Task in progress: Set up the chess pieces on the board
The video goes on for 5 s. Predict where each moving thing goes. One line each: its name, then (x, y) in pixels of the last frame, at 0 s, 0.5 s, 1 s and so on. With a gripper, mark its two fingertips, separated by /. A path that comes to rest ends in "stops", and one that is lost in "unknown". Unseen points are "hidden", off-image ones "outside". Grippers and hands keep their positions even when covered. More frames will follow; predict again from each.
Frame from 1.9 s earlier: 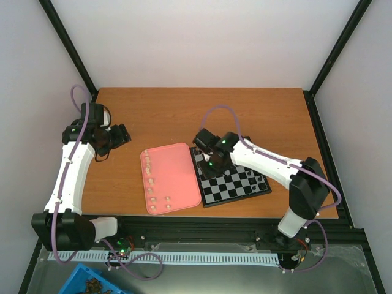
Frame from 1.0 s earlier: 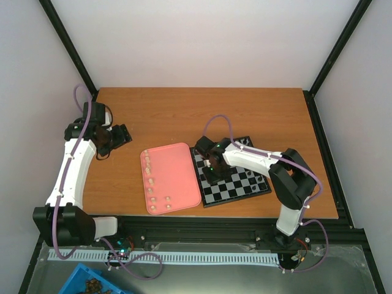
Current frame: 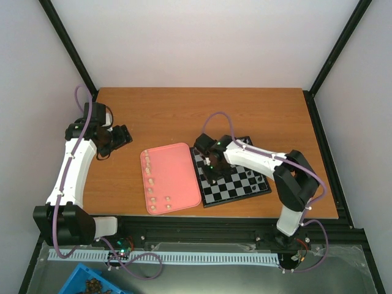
robot's right gripper: (209, 181)/(219, 177) (172, 185)/(182, 177) (162, 203)/(170, 195) (165, 202)/(171, 196) (168, 199)/(169, 199) (195, 179)/(196, 179) (218, 185)/(219, 185) (216, 187)/(217, 187) (214, 188)/(218, 187) (212, 191)/(216, 190) (215, 191)/(221, 188)

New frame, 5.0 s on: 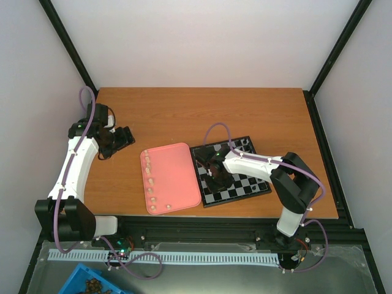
robot's right gripper: (215, 191)/(221, 188) (213, 190)/(220, 187) (200, 176)/(210, 172) (167, 204)/(175, 196) (166, 209)/(172, 202) (169, 209)/(171, 206) (176, 201)/(176, 200) (216, 187)/(217, 187) (219, 194)/(220, 194) stops

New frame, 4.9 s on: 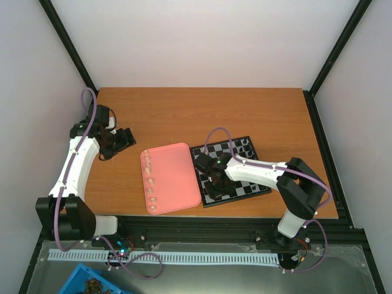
robot's left gripper: (118, 152)/(136, 142) (118, 152)/(136, 142) (118, 152)/(136, 142) (118, 152)/(136, 142) (118, 152)/(136, 142) (117, 152)/(137, 141) (115, 155)/(135, 144) (108, 157)/(125, 142) (111, 153)/(127, 138) (112, 149)/(127, 133) (114, 149)/(129, 133)
robot's right gripper: (217, 195)/(219, 194) (216, 197)/(221, 194) (214, 194)/(220, 192) (213, 195)/(219, 193) (213, 191)/(220, 188) (196, 167)/(209, 162) (170, 155)/(182, 149) (156, 199)/(166, 190) (150, 208)/(159, 201) (146, 211)/(154, 205) (149, 210)/(157, 205)

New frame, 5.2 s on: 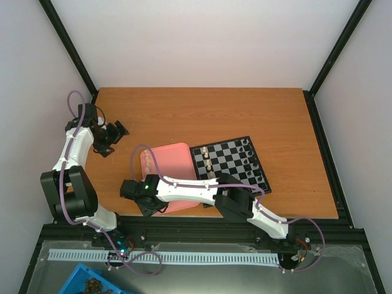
robot's right gripper: (151, 210)/(157, 206) (154, 209)/(156, 207) (187, 196)/(189, 195) (215, 194)/(217, 194) (209, 195)/(211, 194) (208, 196)/(211, 196) (209, 198)/(211, 197) (206, 197)/(212, 194) (176, 188)/(188, 181) (148, 202)/(160, 193) (150, 201)/(159, 194)

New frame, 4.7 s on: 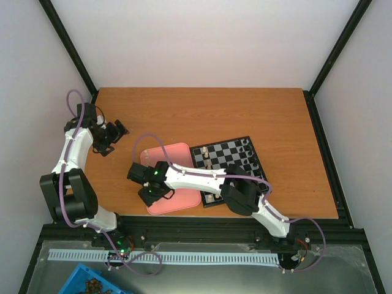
robot's right gripper: (147, 201)/(158, 193) (152, 201)/(159, 195) (156, 198)/(159, 196) (189, 179)/(192, 178) (204, 190)/(206, 188) (205, 188)/(208, 187) (205, 188)/(209, 187) (205, 189)/(210, 187) (202, 188)/(210, 184) (165, 181)/(179, 173) (144, 190)/(156, 181)

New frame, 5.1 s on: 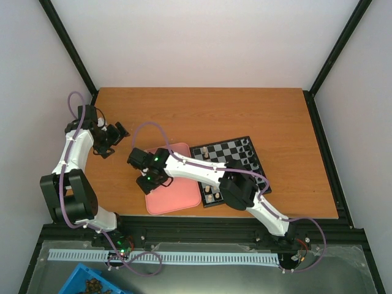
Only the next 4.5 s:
robot's right gripper: (144, 191)/(155, 183) (147, 192)/(153, 188) (149, 191)/(151, 189) (184, 177)/(186, 176) (204, 181)/(207, 180) (203, 179)/(205, 178) (203, 181)/(205, 179) (200, 181)/(208, 177) (171, 170)/(182, 163) (146, 182)/(157, 174)

